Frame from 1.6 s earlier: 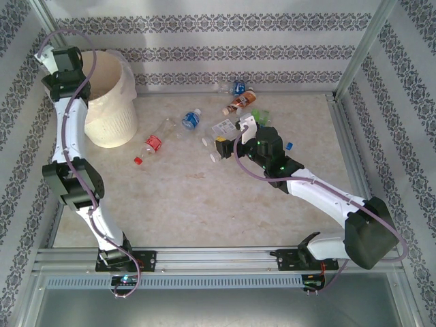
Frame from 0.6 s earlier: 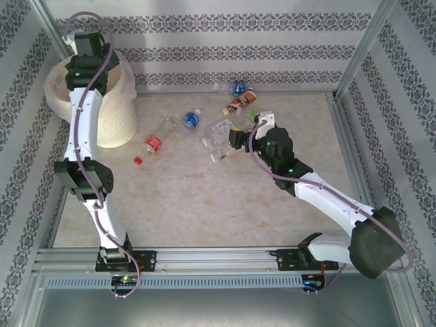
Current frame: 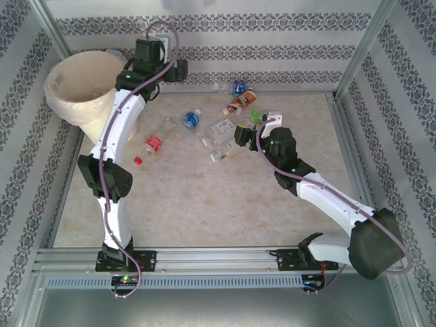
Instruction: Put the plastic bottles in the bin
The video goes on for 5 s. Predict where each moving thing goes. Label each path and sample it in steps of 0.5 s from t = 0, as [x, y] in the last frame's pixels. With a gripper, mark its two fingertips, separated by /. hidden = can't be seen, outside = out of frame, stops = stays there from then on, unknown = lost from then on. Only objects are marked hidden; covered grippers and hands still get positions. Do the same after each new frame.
blue-label water bottle with white cap: [189, 123] [189, 123] [189, 123] [189, 123] [191, 117] [193, 95] [184, 80] [165, 64] [128, 49] [103, 53] hidden
robot's left gripper: [154, 64]/[181, 66] [174, 104]/[196, 110] [180, 117]/[197, 123] [182, 124]/[195, 130] [184, 123]/[196, 127] [190, 101]/[202, 103] [182, 87]/[195, 89] [158, 70]/[173, 71] [120, 55]/[136, 52] [95, 58]/[110, 53] [96, 70]/[110, 64]
robot's right gripper: [240, 126]/[263, 126] [241, 127]/[264, 127] [241, 127]/[263, 128] [241, 127]/[264, 128] [237, 129]/[259, 128] [225, 133]/[247, 127] [215, 139]/[236, 130] [206, 143]/[226, 130] [206, 141]/[226, 129] [207, 139]/[228, 126] [216, 136]/[239, 124]

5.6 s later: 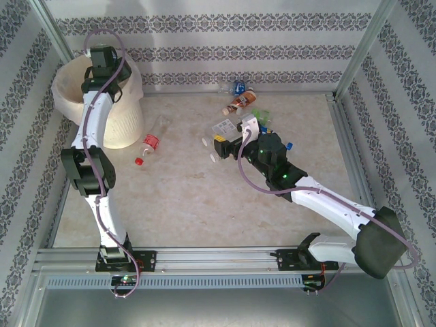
slim clear bottle with white cap: [228, 149] [228, 149] [228, 149] [228, 149] [228, 149] [228, 149] [228, 149] [228, 149] [226, 151] [218, 163] [213, 161]
robot's left gripper: [109, 74]/[122, 66] [108, 72]/[127, 60] [116, 65]/[139, 54] [160, 75]/[185, 70] [174, 98]/[197, 94] [172, 113]/[194, 108] [183, 116]/[205, 114] [193, 121]/[214, 123] [193, 127]/[215, 128] [208, 151]/[226, 161] [206, 158]/[224, 170]
robot's right gripper: [217, 135]/[240, 124] [218, 134]/[241, 124] [239, 126]/[262, 126] [248, 127]/[271, 132] [249, 133]/[269, 142] [243, 131]/[259, 145] [240, 137]/[253, 149] [238, 130]/[251, 143] [238, 138]/[249, 148] [229, 145]/[239, 153] [226, 142]/[238, 151]

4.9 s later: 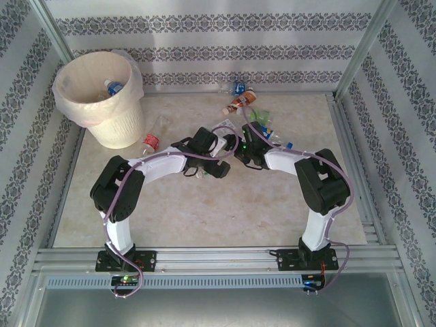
slim clear bottle with white cap: [213, 161] [213, 161] [214, 161] [208, 153] [185, 127] [145, 90] [106, 59] hidden [104, 93] stops
robot's left gripper: [207, 157]/[225, 169] [209, 161]/[224, 174] [211, 163]/[221, 172] [208, 156]/[219, 162] [186, 127]/[197, 128] [152, 97]/[166, 94] [107, 63]/[122, 57] [65, 76]/[79, 65] [67, 81]/[88, 64] [129, 66]/[156, 59] [169, 103]/[193, 107]
robot's right gripper: [223, 144]/[235, 152] [247, 136]/[260, 151] [254, 132]/[271, 144] [243, 126]/[263, 127] [215, 133]/[233, 122] [213, 128]/[232, 117] [217, 125]/[237, 117] [219, 126]/[240, 120] [222, 123]/[244, 118] [242, 118]/[262, 122] [244, 118]/[263, 123]

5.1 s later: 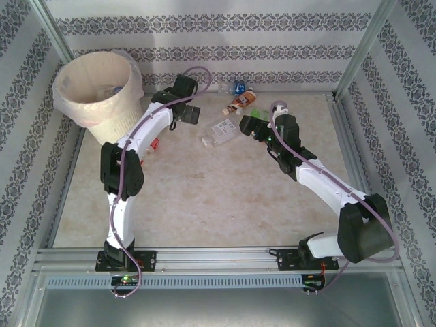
red-label cola bottle: [152, 140] [152, 140] [154, 140] [163, 143] [175, 139] [183, 118] [181, 101] [144, 64] [76, 44] [69, 68] [76, 83]
robot's left gripper: [167, 110]/[190, 116] [150, 119]/[171, 125] [152, 129]/[170, 133] [163, 134]/[175, 137] [175, 131]/[184, 132] [184, 101]/[193, 101] [182, 80]/[192, 82] [133, 42]/[148, 44] [65, 26]/[80, 21] [51, 54]/[63, 47] [59, 78]/[74, 68]
robot's right gripper: [245, 118]/[264, 124] [246, 118]/[265, 124] [246, 118]/[265, 124] [246, 117]/[265, 124] [237, 120]/[257, 119] [227, 126]/[248, 119] [221, 132]/[241, 121] stops

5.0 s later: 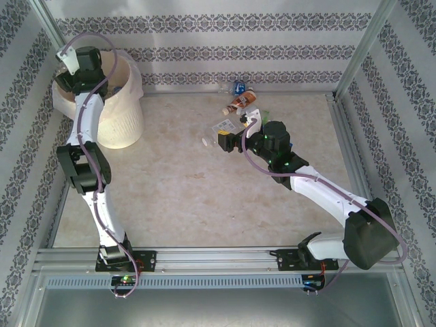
red-label cola bottle: [76, 83] hidden hidden [84, 89] stops
Pepsi bottle with blue cap: [268, 136] [268, 136] [268, 136] [268, 136] [268, 136] [266, 136] [260, 132] [255, 125] [236, 121] [217, 117] [209, 114]
robot's left gripper: [59, 78]/[73, 68] [57, 80]/[76, 64] [90, 57]/[114, 42] [133, 70]/[158, 61] [149, 95]/[170, 85] [149, 105]/[169, 95] [150, 106]/[171, 96] [169, 104]/[186, 97] [193, 107]/[207, 104] [204, 109]/[218, 107] [205, 104]/[217, 101]
robot's right gripper: [219, 131]/[240, 120] [222, 130]/[243, 120] [252, 123]/[274, 123] [261, 134]/[283, 135] [257, 130]/[278, 122] [268, 147]/[284, 135] [267, 149]/[276, 140] [260, 140]/[271, 133] [234, 138]/[245, 134] [211, 137]/[220, 134] [203, 136]/[211, 133]

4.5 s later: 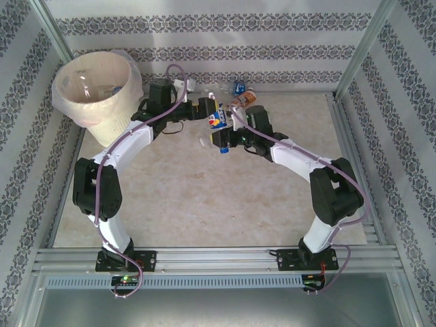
Pepsi bottle with blue cap: [217, 117] [209, 114] [201, 110] [187, 101] [147, 73] [99, 50] [82, 65] [89, 82] [95, 90] [95, 92] [91, 97]
robot's left gripper: [204, 109]/[218, 107] [206, 103]/[217, 101] [207, 101]/[215, 99] [186, 87]/[196, 84] [137, 59]/[151, 56] [79, 33]/[96, 27] [63, 53]/[78, 46] [74, 79]/[89, 71] [72, 81]/[94, 67] [75, 70]/[97, 54] [86, 69]/[104, 52]
robot's right gripper: [211, 137]/[220, 134] [203, 136]/[210, 133] [205, 134]/[217, 129] [227, 122]/[245, 118] [238, 117]/[260, 115] [238, 117]/[260, 116] [238, 119]/[260, 118] [239, 120]/[260, 121] [239, 123]/[260, 124] stops

